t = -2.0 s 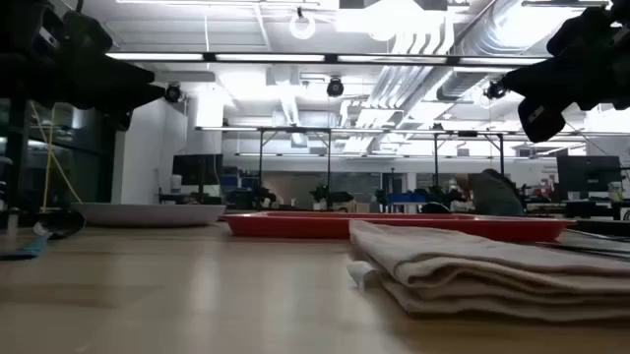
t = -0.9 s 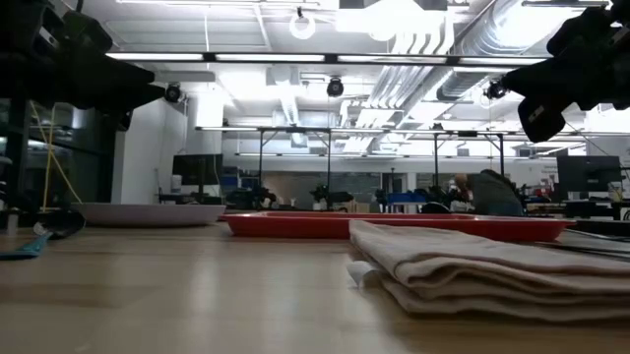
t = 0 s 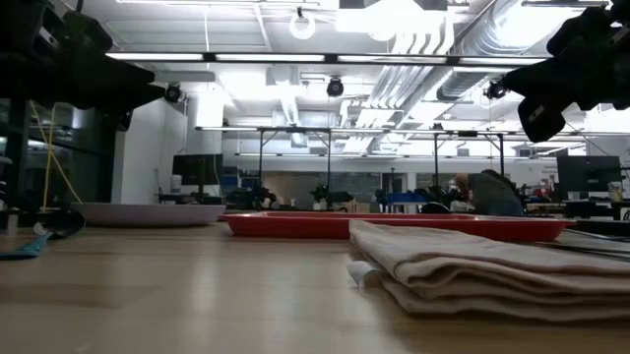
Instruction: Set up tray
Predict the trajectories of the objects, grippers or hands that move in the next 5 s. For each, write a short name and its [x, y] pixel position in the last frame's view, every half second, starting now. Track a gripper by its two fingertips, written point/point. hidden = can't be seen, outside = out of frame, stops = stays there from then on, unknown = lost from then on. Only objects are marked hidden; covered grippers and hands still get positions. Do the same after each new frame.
robot's left gripper: [166, 97]/[154, 81] [166, 97]/[154, 81] [166, 98]/[154, 80] [155, 58]/[142, 26] [126, 1]/outside outside outside outside outside outside outside

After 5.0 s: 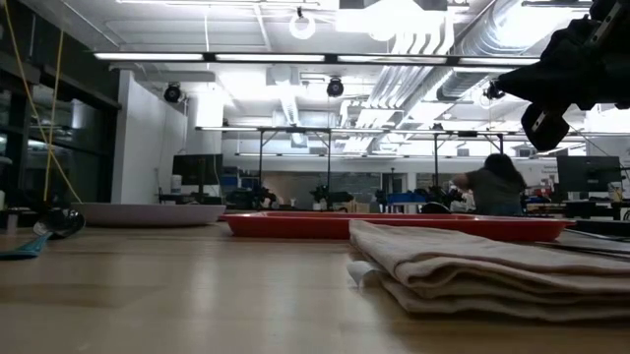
pink mug: hidden hidden hidden hidden hidden hidden hidden [47, 61] [139, 68] [217, 84] [245, 102]
robot's left gripper: outside outside outside outside outside outside outside outside [158, 58]/[159, 58] [209, 85]/[209, 85] [235, 115]/[236, 114]

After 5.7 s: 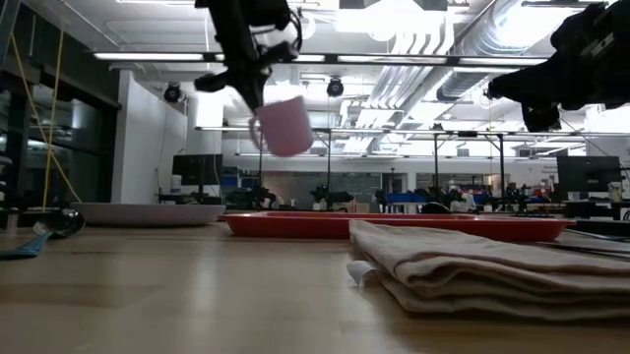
pink mug: [283, 127] [283, 119] [283, 112] [281, 109] [279, 112] [280, 133] [281, 154] [280, 157] [280, 162] [286, 190] [286, 194]
robot's left gripper: [264, 116]/[264, 116] [278, 91]/[279, 91] [267, 95]/[268, 95] [262, 99]/[262, 99] [260, 104]/[261, 104] [264, 134]/[265, 133] [266, 141]/[267, 141] [264, 141]/[264, 141] [266, 149]/[266, 149] [270, 178]/[271, 178] [269, 178]/[269, 178]

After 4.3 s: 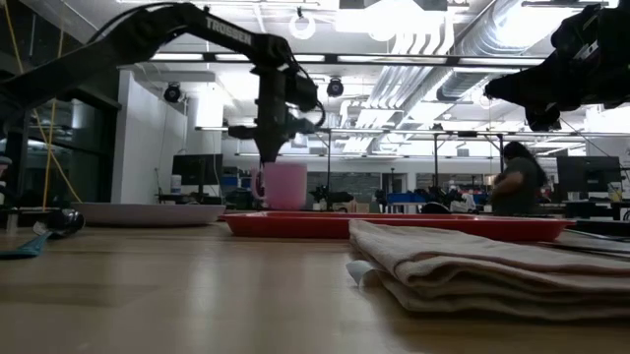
pink mug: [282, 187] [288, 194] [284, 194] [287, 195] stops
robot's left gripper: [268, 172]/[269, 172] [272, 178]/[273, 178] [270, 178]/[270, 178] [266, 184]/[267, 184] [269, 186]/[271, 186] [274, 186]/[279, 185] stops

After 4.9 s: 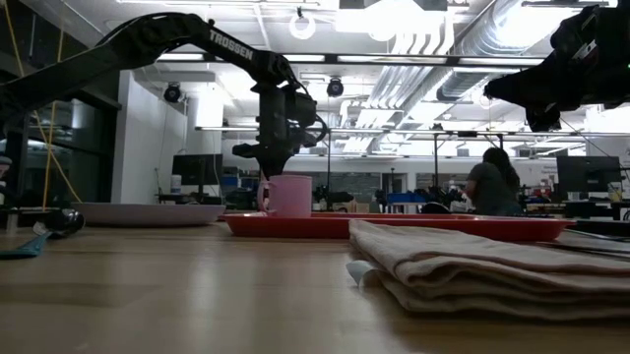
robot's left gripper: [271, 186]/[276, 185] [273, 180]/[278, 179] [270, 173]/[275, 173] [259, 127]/[263, 126] [249, 85]/[253, 83] [235, 74]/[240, 72] [216, 95]/[221, 93] [183, 132]/[188, 131] [169, 149]/[175, 148] [183, 151]/[188, 150] [187, 173]/[192, 172]

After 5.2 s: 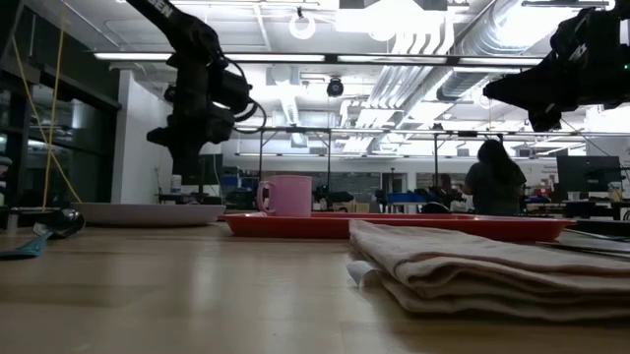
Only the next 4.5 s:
robot's left gripper: [183, 177]/[188, 175] [187, 169]/[191, 167] [185, 168]/[189, 168] [184, 168]/[192, 167] [180, 170]/[197, 167] [160, 201]/[174, 201] [149, 214]/[161, 216] [153, 220]/[163, 222] [161, 219]/[161, 219] [160, 220]/[160, 220]

